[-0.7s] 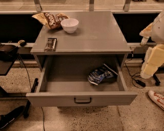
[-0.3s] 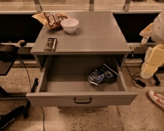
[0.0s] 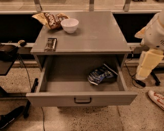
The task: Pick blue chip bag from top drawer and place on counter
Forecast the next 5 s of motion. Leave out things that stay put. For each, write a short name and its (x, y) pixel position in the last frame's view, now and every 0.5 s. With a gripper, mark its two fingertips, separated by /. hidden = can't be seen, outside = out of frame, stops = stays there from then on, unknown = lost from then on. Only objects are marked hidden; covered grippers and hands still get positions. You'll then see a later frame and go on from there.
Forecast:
blue chip bag: (102, 74) (102, 74) (102, 74) (102, 74) (102, 74) (102, 74) (102, 74) (102, 75) (105, 77) (112, 74) (121, 63)
robot gripper: (135, 36)/(139, 79) (131, 49)/(141, 92) (129, 51)/(140, 93) (123, 52)/(134, 90) (116, 54)/(127, 86) (107, 60)/(117, 87) (101, 68)/(108, 88) (96, 75)/(102, 89) (100, 75)/(104, 83) (108, 69)/(110, 73) (117, 55)/(118, 60)

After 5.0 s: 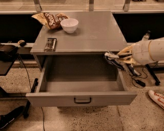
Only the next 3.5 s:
blue chip bag: (121, 63) (115, 43) (102, 33) (92, 31) (90, 32) (95, 41) (97, 42) (97, 42)
robot gripper: (117, 55)/(118, 60) (109, 33)/(111, 39) (96, 24)/(98, 30) (86, 22)/(88, 28) (85, 22)/(87, 28) (81, 16)/(92, 40) (79, 12)/(96, 46) (80, 13)/(96, 48)

